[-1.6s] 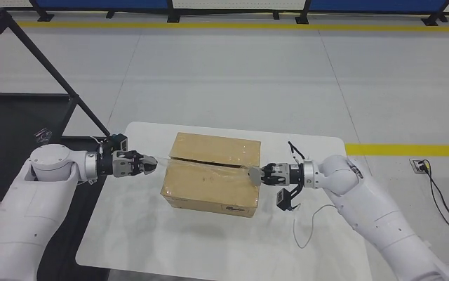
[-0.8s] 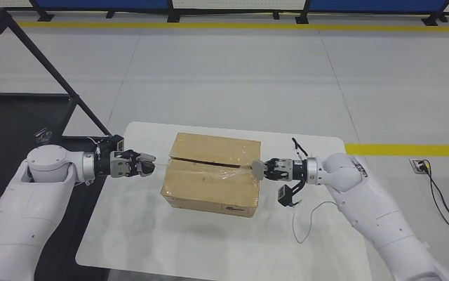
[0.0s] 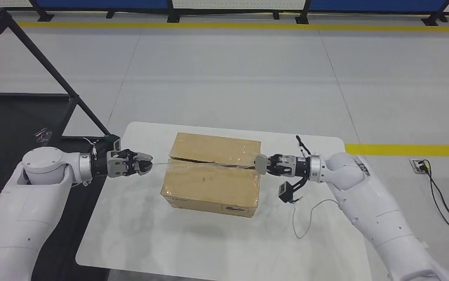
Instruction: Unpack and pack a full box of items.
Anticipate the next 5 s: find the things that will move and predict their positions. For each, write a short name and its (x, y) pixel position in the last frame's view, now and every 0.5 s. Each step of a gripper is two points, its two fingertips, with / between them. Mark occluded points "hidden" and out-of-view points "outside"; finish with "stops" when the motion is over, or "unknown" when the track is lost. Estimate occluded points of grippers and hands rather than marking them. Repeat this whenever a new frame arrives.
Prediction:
robot's left gripper: (152, 165)/(153, 155) (152, 163)/(152, 153) (147, 173)/(147, 143) (153, 182)/(157, 155) (156, 177)/(162, 157) (158, 167)/(156, 147) (158, 157)/(156, 137) (157, 153)/(153, 133) (160, 148)/(158, 137) (157, 146)/(157, 146) (155, 162)/(152, 143)
robot's right gripper: (253, 162)/(253, 162) (255, 161)/(255, 161) (254, 164)/(254, 164) (253, 164)/(253, 164) (253, 165)/(252, 165) (251, 166)/(251, 167) (247, 173)/(247, 173) (249, 173)/(249, 174) (249, 172)/(249, 172) stops

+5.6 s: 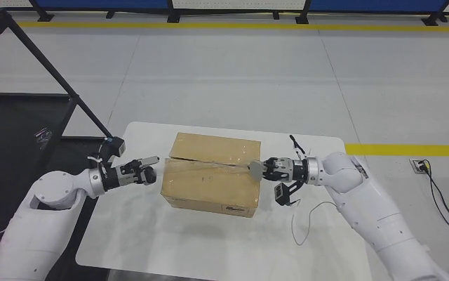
clear tape strip: (207, 166) (206, 164) (203, 159) (204, 159) (205, 160) (206, 160) (204, 160) (202, 160) (201, 162) (197, 165) (198, 167)
robot's left gripper: (155, 174)/(158, 157) (155, 168)/(152, 152) (157, 155)/(149, 132) (160, 144)/(147, 117) (162, 149)/(163, 131) (153, 159)/(157, 141) (159, 150)/(158, 136) (157, 140)/(157, 140) (152, 137)/(152, 137) (146, 135)/(146, 135) (146, 135)/(146, 135)

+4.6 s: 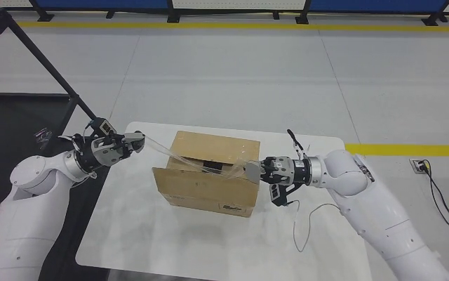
clear tape strip: (196, 166) (198, 167) (199, 168) (195, 177) (206, 177) (207, 176) (206, 175) (208, 174) (212, 168) (206, 155) (197, 151)
robot's left gripper: (146, 135)/(146, 135) (146, 135)/(146, 135) (154, 145)/(153, 142) (155, 159)/(138, 129) (155, 159)/(138, 128) (156, 160)/(139, 130) (164, 179)/(148, 156) (172, 174)/(168, 150) (168, 169)/(158, 147) (173, 173)/(163, 151) (161, 166)/(139, 137)
robot's right gripper: (243, 168)/(243, 168) (243, 168)/(243, 169) (243, 166)/(243, 171) (245, 156)/(245, 187) (242, 167)/(242, 167) (240, 167)/(239, 167) (237, 165)/(237, 166) (237, 168)/(236, 168) (236, 155)/(236, 155) (219, 149)/(219, 150) (210, 152)/(210, 153)

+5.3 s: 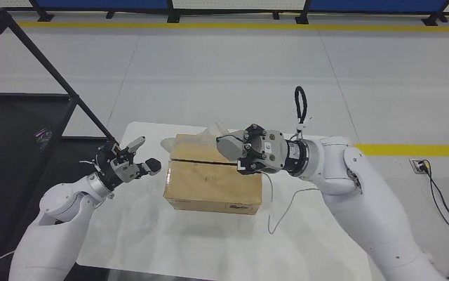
clear tape strip: (196, 140) (198, 133) (199, 130) (198, 133) (207, 139) (210, 141) (205, 140) (196, 140) (193, 138) (193, 135) (195, 132)
robot's left gripper: (160, 165)/(142, 136) (171, 156)/(151, 133) (168, 154)/(142, 134) (173, 153)/(148, 133) (162, 149)/(128, 129) (164, 152)/(132, 130) (158, 151)/(125, 130) (161, 152)/(130, 130) (161, 153)/(132, 131) (163, 153)/(134, 131) (163, 152)/(135, 129)
robot's right gripper: (217, 138)/(217, 139) (223, 126)/(222, 126) (224, 123)/(224, 124) (222, 127)/(222, 127) (227, 130)/(227, 130) (228, 132)/(228, 132) (224, 128)/(224, 129) (214, 126)/(214, 126) (210, 123)/(210, 123) (211, 119)/(211, 119) (212, 117)/(212, 117)

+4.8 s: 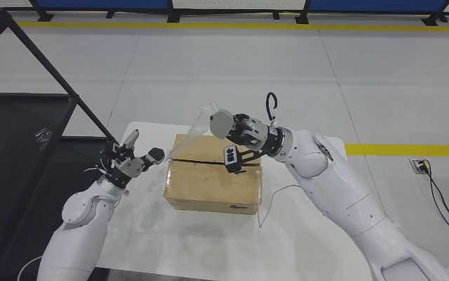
clear tape strip: (194, 132) (196, 133) (201, 133) (204, 134) (207, 138) (216, 142) (211, 138) (191, 127) (175, 125) (174, 129) (180, 127)
robot's left gripper: (163, 153)/(135, 130) (164, 151)/(137, 128) (172, 154)/(149, 130) (177, 157)/(160, 133) (179, 159)/(162, 134) (180, 159)/(164, 134) (171, 153)/(150, 129) (159, 152)/(130, 131) (155, 151)/(124, 130) stops
robot's right gripper: (211, 117)/(211, 118) (215, 116)/(215, 117) (220, 114)/(220, 115) (223, 116)/(223, 116) (231, 112)/(231, 129) (245, 111)/(245, 133) (240, 106)/(241, 128) (208, 99)/(208, 114) (186, 97)/(185, 113) (195, 103)/(193, 116) (194, 107)/(191, 119)

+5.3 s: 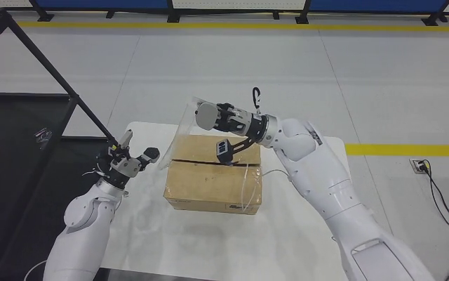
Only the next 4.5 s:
clear tape strip: (182, 130) (182, 126) (178, 124) (179, 125) (179, 125) (187, 126) (196, 126) (202, 125) (206, 124) (210, 124)
robot's left gripper: (158, 151)/(128, 130) (159, 151)/(129, 130) (159, 151)/(129, 129) (165, 155)/(137, 133) (171, 157)/(145, 134) (175, 159)/(151, 137) (180, 160)/(158, 137) (181, 160)/(159, 137) (182, 161)/(161, 138) (186, 160)/(169, 136)
robot's right gripper: (199, 103)/(197, 115) (200, 98)/(199, 109) (194, 97)/(193, 110) (186, 102)/(184, 116) (193, 95)/(190, 108) (202, 96)/(198, 109) (212, 93)/(207, 105) (219, 88)/(213, 101) (224, 87)/(218, 102) (229, 93)/(222, 110)

